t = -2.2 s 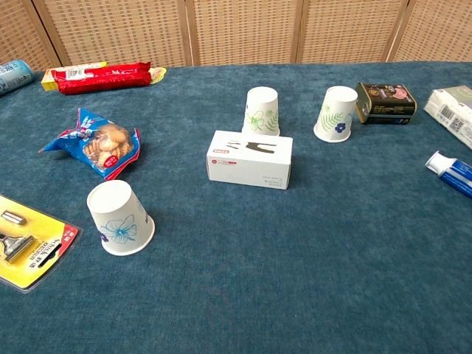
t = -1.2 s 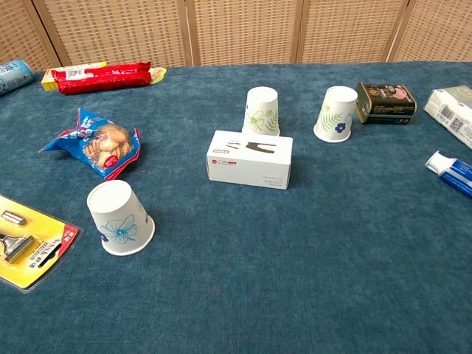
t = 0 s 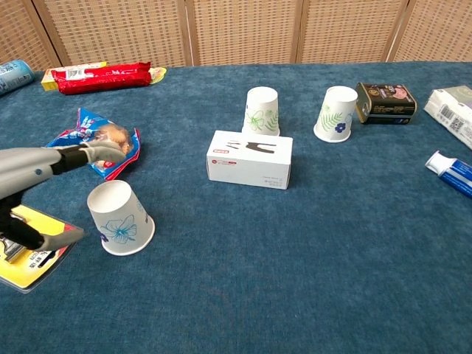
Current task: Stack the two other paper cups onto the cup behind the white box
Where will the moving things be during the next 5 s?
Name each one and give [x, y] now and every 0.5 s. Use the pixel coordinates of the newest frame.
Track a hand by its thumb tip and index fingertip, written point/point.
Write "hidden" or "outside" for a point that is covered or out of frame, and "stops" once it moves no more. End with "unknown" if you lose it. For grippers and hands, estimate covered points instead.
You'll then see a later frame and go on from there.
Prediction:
white paper cup with light blue flower: [120, 218] [120, 219] [120, 218] [120, 206] [121, 172] [138, 104] [183, 82] [223, 70] [249, 69] [260, 94] [262, 108]
left robot hand: [83, 233]/[125, 156] [115, 237]/[151, 172] [126, 228]/[156, 183] [126, 208]/[151, 171] [127, 173]/[149, 140] [145, 99]/[164, 71] [191, 76]/[206, 49] [234, 64]/[245, 38] [260, 64]/[269, 40] [273, 77]/[283, 54] [265, 91]/[279, 57]

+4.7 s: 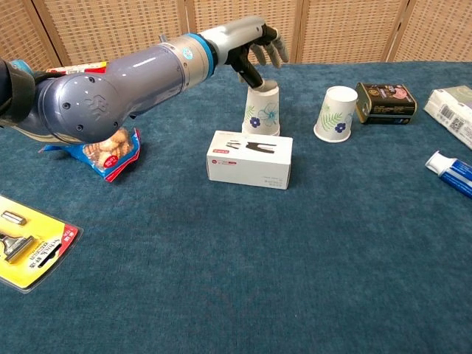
left robot hand: [277, 84]/[287, 61] [257, 96]/[273, 55] [230, 96]/[250, 42] [176, 76]/[198, 11] [91, 71]/[91, 10] [49, 61]/[33, 0] [36, 59]/[18, 0] [28, 62]/[26, 0] [10, 61]/[0, 0] outside outside
right robot hand: outside outside outside outside [434, 108]/[412, 34] [371, 104]/[350, 41] [341, 97]/[319, 39] [336, 108]/[313, 57] [333, 119]/[313, 72] [330, 123]/[315, 99] [326, 118]/[319, 101]

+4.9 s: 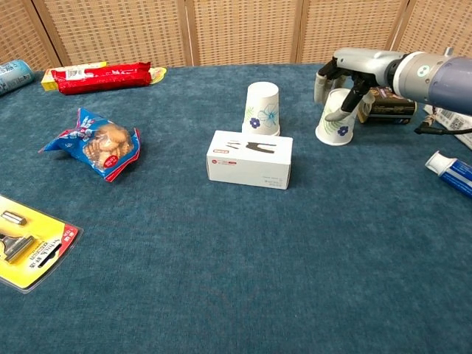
white paper cup with green fern: [338, 117] [341, 117] [337, 110] [319, 92] [307, 76] [291, 64] [272, 63] [265, 68] [264, 88] [262, 104] [262, 104]
right robot hand: [326, 118]/[318, 101] [326, 116]/[321, 100] [321, 107]/[316, 91] [301, 88]/[296, 72] [288, 72]/[283, 56] [271, 60]/[266, 45] [251, 59]/[246, 44] [244, 66]/[239, 52] [246, 78]/[235, 59] [253, 76]/[236, 48] [283, 46]/[274, 17]

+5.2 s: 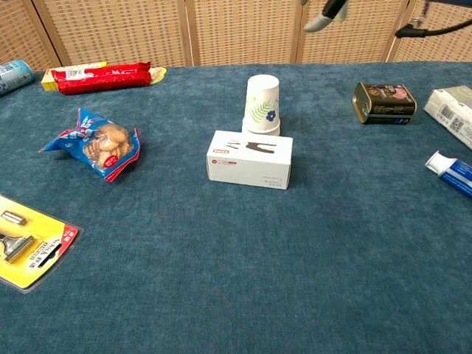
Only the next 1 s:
right robot hand: [305, 29]/[302, 3] [369, 37]/[363, 1] [448, 58]/[434, 2]

